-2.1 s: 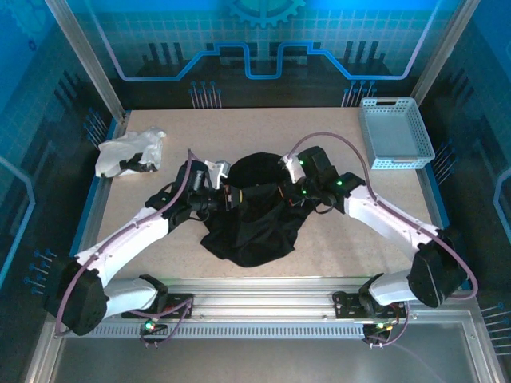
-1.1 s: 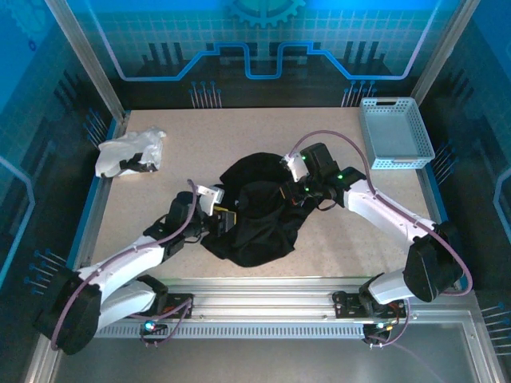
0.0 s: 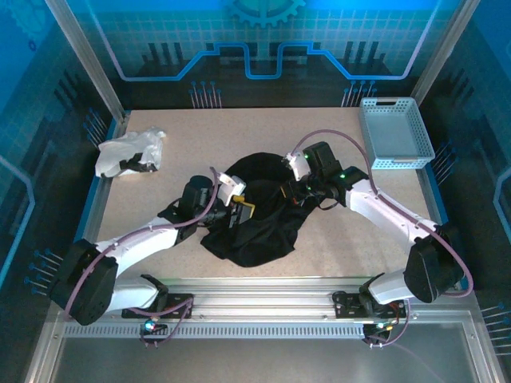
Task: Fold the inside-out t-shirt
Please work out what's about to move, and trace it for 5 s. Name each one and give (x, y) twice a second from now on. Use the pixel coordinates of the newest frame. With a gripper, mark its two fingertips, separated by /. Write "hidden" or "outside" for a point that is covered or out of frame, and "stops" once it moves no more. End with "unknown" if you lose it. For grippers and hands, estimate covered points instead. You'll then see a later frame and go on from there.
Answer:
black t-shirt with floral print: (257, 209) (257, 209) (256, 209) (255, 208) (254, 185) (251, 173) (248, 190) (245, 188) (240, 182) (239, 184) (241, 195)
robot's left gripper: (249, 202)/(254, 208) (240, 203)/(240, 203) (201, 184)/(201, 184) (192, 181)/(192, 181) (171, 147)/(171, 147) (145, 128)/(146, 128) (155, 145)/(155, 145) (159, 144)/(159, 144) (130, 129)/(131, 129) (126, 132)/(126, 132) (144, 144)/(144, 144)
robot's right gripper: (284, 189)/(284, 189) (285, 187)/(285, 187) (274, 182)/(285, 176) (275, 194)/(285, 191) (317, 145)/(318, 145) (305, 150)/(309, 149) (304, 197)/(318, 194) (319, 228)/(321, 228) (354, 153)/(354, 153) (338, 144)/(338, 144) (315, 168)/(324, 167)

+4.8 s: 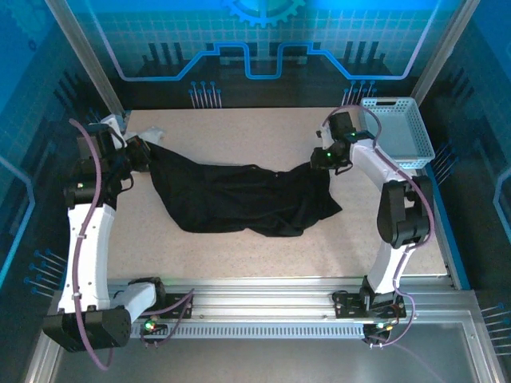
robot's left gripper: (142, 145)/(143, 145) (146, 144)/(147, 144) (148, 143)/(148, 143) (148, 143)/(149, 143) (121, 141)/(121, 141) (128, 146)/(129, 145) (133, 145)/(133, 144) stops
robot's right gripper: (315, 164)/(321, 163) (313, 193)/(322, 193) (312, 190)/(318, 189) (321, 166)/(321, 166) (314, 158)/(314, 158) (296, 188)/(296, 188) (297, 187)/(302, 188) (299, 194)/(306, 195) (299, 196)/(306, 197) (299, 194)/(302, 194) (301, 191)/(302, 191)

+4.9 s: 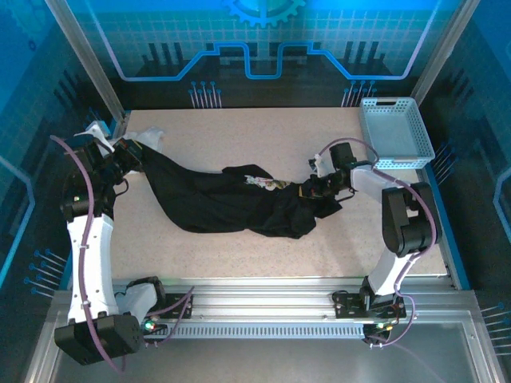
black t-shirt with floral print: (234, 197) (240, 190) (240, 162) (244, 179) (248, 184) (246, 191) (244, 198) (246, 196) (249, 190) (252, 185) (252, 185)
robot's left gripper: (135, 144)/(135, 144) (136, 144)/(136, 144) (77, 107)/(77, 107) (88, 111)/(89, 111) (156, 105)/(157, 105) (55, 75)/(55, 75) (18, 51)/(18, 51) (157, 57)/(157, 57) (178, 97)/(190, 90) (188, 144)/(198, 131) (254, 200)/(270, 203)
robot's right gripper: (300, 193)/(300, 194) (331, 160)/(331, 160) (378, 115)/(378, 115) (359, 129)/(359, 129) (343, 116)/(343, 116) (405, 96)/(405, 96) (449, 106)/(449, 106) (358, 86)/(358, 86) (325, 113)/(334, 112) (339, 182)/(351, 184) (350, 211)/(361, 214)

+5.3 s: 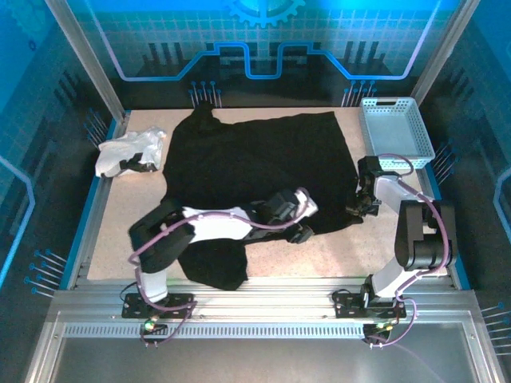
robot's left gripper: (297, 216)/(308, 230) (309, 230)/(311, 232) (274, 238)/(275, 238) (277, 241)/(277, 241) (277, 240)/(277, 240) (276, 238)/(276, 238) (276, 238)/(276, 238) (276, 237)/(277, 237) (275, 219)/(275, 219) (291, 215)/(299, 220) (226, 205)/(240, 203)
robot's right gripper: (353, 212)/(353, 212) (345, 208)/(345, 208) (314, 191)/(316, 191) (311, 209)/(327, 208) (319, 211)/(327, 209) (331, 202)/(340, 201) (323, 209)/(330, 209) (327, 201)/(327, 202) (326, 193)/(326, 193) (354, 179)/(354, 179) (357, 177)/(357, 177)

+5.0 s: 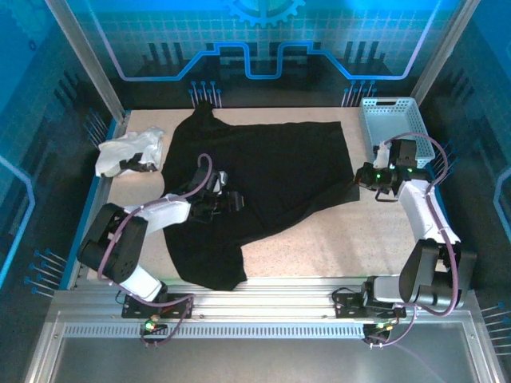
black t-shirt with floral print: (247, 186) (254, 174) (254, 172) (254, 172) (253, 172) (255, 168) (258, 164) (259, 164) (254, 137) (251, 150) (249, 195)
robot's left gripper: (225, 206)/(240, 203) (243, 179)/(256, 175) (222, 191)/(237, 188) (199, 238)/(215, 234) (207, 240)/(217, 239) (212, 235)/(212, 235) (169, 139)/(169, 139) (110, 92)/(110, 92) (139, 70)/(139, 70) (58, 101)/(58, 101) (59, 48)/(59, 48)
robot's right gripper: (357, 177)/(357, 177) (359, 174)/(359, 174) (353, 172)/(353, 172) (341, 174)/(341, 174) (342, 176)/(342, 176) (344, 175)/(344, 175) (380, 133)/(380, 133) (410, 114)/(410, 114) (389, 90)/(389, 90) (441, 107)/(441, 107) (455, 105)/(455, 105)

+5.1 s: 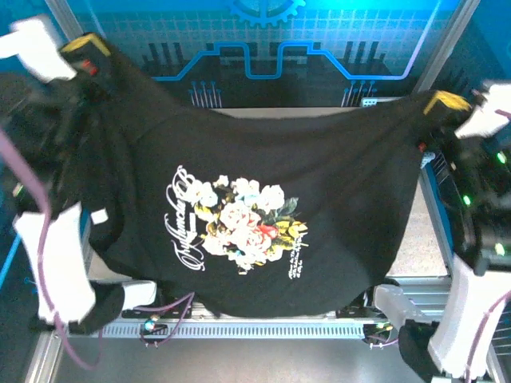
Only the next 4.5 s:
black t-shirt with floral print: (249, 203) (251, 186) (251, 179) (249, 177) (249, 177) (248, 177) (248, 177) (248, 176) (251, 169) (259, 152)
robot's left gripper: (93, 37)/(94, 37) (190, 85)/(191, 85) (187, 127)/(200, 119) (183, 203)/(198, 193) (175, 227)/(192, 216) (174, 256)/(192, 244) (171, 271)/(187, 260) (179, 260)/(188, 254) (179, 217)/(179, 217) (76, 131)/(76, 131)
robot's right gripper: (439, 94)/(439, 94) (351, 91)/(351, 91) (330, 139)/(340, 139) (348, 217)/(360, 220) (348, 220)/(353, 221) (344, 210)/(344, 210) (341, 205)/(341, 205) (341, 201)/(341, 201) (351, 190)/(351, 190) (416, 129)/(416, 129)

